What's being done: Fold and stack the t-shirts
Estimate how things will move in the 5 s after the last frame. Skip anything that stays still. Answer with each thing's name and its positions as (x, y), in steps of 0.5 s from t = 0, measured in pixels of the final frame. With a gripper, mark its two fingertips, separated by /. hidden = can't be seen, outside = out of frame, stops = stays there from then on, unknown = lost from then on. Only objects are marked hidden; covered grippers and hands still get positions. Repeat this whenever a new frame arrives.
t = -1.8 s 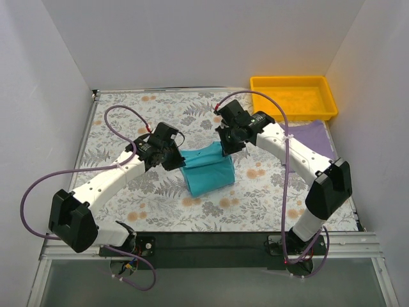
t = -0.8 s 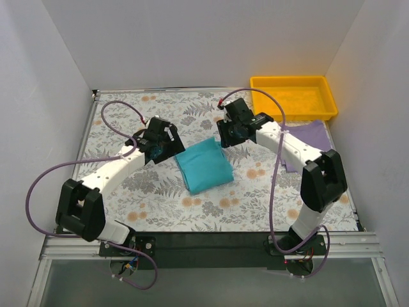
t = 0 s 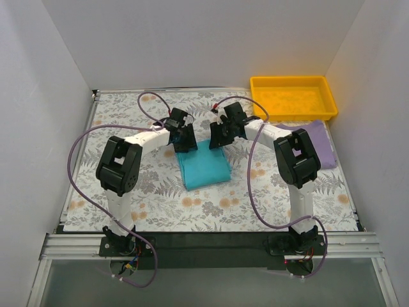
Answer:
robot's left gripper: (187, 151)/(197, 148) (186, 152)/(197, 148) (193, 185)/(196, 184) (190, 186)/(193, 185) (187, 186)/(193, 183) (171, 169)/(190, 161) (185, 173)/(207, 177) (215, 185)/(228, 197) (221, 184)/(226, 189) (219, 181)/(221, 183) (221, 178)/(223, 179)
robot's right gripper: (210, 147)/(215, 146) (208, 153)/(212, 152) (217, 182)/(219, 182) (207, 133)/(210, 132) (215, 143)/(218, 144) (220, 156)/(231, 155) (237, 165)/(253, 167) (255, 177)/(275, 183) (255, 181)/(276, 187) (244, 174)/(263, 181) (219, 160)/(232, 170)

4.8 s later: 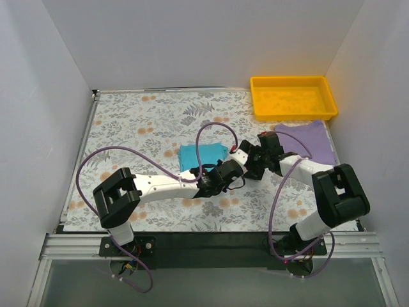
teal t-shirt: (203, 167) (202, 168) (220, 160) (251, 146) (279, 138) (293, 148) (298, 148) (301, 148) stops
robot's left gripper: (222, 177)/(224, 178) (222, 177)/(224, 179) (215, 166)/(236, 176) (155, 154)/(179, 149) (148, 169)/(171, 163) (148, 169)/(171, 163) (148, 168)/(171, 162) (146, 167)/(169, 160) (117, 152)/(141, 137) (101, 166)/(122, 153) (119, 165)/(138, 152)
robot's right gripper: (227, 165)/(242, 175) (205, 166)/(215, 173) (217, 168)/(219, 169) (259, 144)/(261, 144) (288, 138)/(290, 137) (303, 149)/(305, 149) (310, 153)/(328, 150) (325, 146)/(346, 149) (323, 134)/(352, 146) (320, 170)/(351, 182) (314, 169)/(344, 179)

